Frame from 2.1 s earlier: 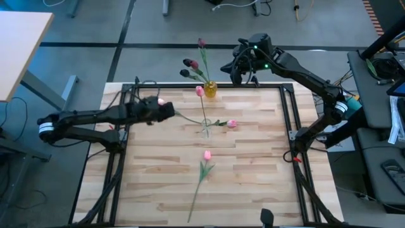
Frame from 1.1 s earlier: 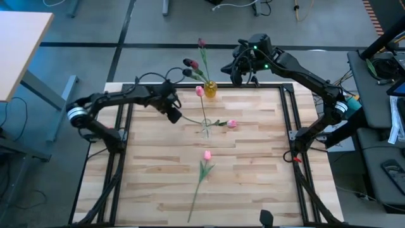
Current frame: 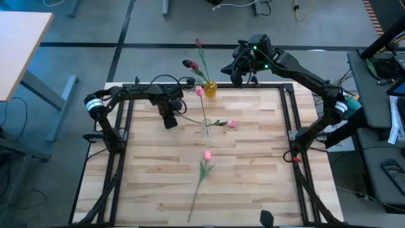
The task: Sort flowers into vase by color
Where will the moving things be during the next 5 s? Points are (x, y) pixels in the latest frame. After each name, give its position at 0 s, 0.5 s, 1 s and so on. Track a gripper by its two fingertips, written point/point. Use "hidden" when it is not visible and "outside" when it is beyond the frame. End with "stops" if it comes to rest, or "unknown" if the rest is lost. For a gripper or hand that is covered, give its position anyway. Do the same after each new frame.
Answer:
pink tulip: (178, 113) (178, 113) (178, 113) (178, 113) (178, 113) (178, 113) (178, 102) (179, 88) (180, 74) (187, 80) (196, 91)
robot's left gripper: (169, 119)/(169, 119) (169, 113)/(170, 114) (169, 111)/(175, 109) (169, 110)/(173, 105) (170, 110)/(173, 105) (170, 107)/(170, 106) (166, 100)/(166, 100) (158, 76)/(158, 76) (173, 60)/(173, 60) (196, 74)/(196, 74) (203, 86)/(203, 86)

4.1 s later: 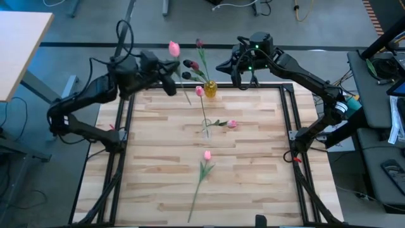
pink tulip: (180, 72) (189, 82) (198, 93) (203, 101) (205, 108) (210, 117) (211, 121) (214, 122) stops
robot's left gripper: (178, 62)/(178, 62) (198, 76)/(198, 76) (203, 87)/(203, 87) (204, 91)/(204, 91) (207, 101)/(207, 101) (212, 113)/(212, 113) (211, 114)/(212, 118) (197, 111)/(199, 117) (186, 116)/(187, 119) (176, 125)/(177, 125) (171, 120)/(171, 120)
robot's right gripper: (216, 69)/(216, 69) (218, 67)/(218, 67) (221, 66)/(221, 65) (225, 65)/(225, 65) (225, 66)/(225, 65) (225, 66)/(225, 66) (225, 66)/(225, 66) (225, 66)/(225, 66) (242, 78)/(242, 78) (245, 112)/(245, 112) (232, 163)/(232, 163)

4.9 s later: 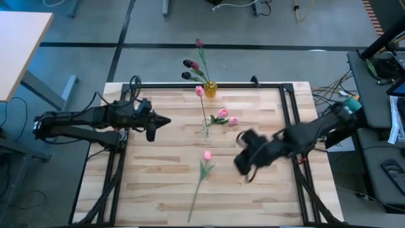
pink tulip: (200, 182) (200, 182) (200, 182) (199, 181) (199, 172) (195, 145) (194, 117) (197, 91) (203, 85) (209, 86) (210, 90)
robot's left gripper: (171, 121)/(171, 121) (171, 123)/(171, 123) (170, 123)/(170, 123) (169, 123)/(169, 123) (168, 120)/(168, 120) (166, 115)/(166, 115) (164, 112)/(164, 112) (161, 111)/(161, 111) (161, 111)/(161, 111) (163, 110)/(163, 110) (165, 111)/(165, 111)
robot's right gripper: (237, 155)/(238, 155) (212, 174)/(213, 174) (203, 170)/(209, 170) (203, 167)/(208, 167) (203, 159)/(203, 159) (194, 137)/(194, 137) (187, 104)/(187, 104) (192, 83)/(192, 82) (202, 74)/(202, 74) (210, 75)/(210, 75) (213, 79)/(213, 79)

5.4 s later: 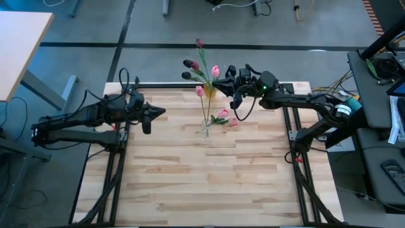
pink tulip: (211, 94) (206, 103) (207, 109) stops
robot's left gripper: (165, 111)/(165, 111) (165, 111)/(165, 111) (164, 113)/(164, 113) (164, 114)/(164, 114) (164, 114)/(164, 114) (165, 114)/(165, 114) (172, 113)/(172, 113) (178, 108)/(178, 108) (176, 114)/(176, 114) (168, 118)/(168, 118) (165, 122)/(165, 122)
robot's right gripper: (213, 82)/(213, 82) (206, 90)/(206, 90) (206, 94)/(205, 90) (206, 96)/(206, 91) (206, 97)/(207, 90) (208, 93)/(209, 85) (220, 87)/(220, 85) (232, 93)/(232, 93) (239, 101)/(239, 101) (243, 109)/(243, 109) (246, 121)/(246, 121)

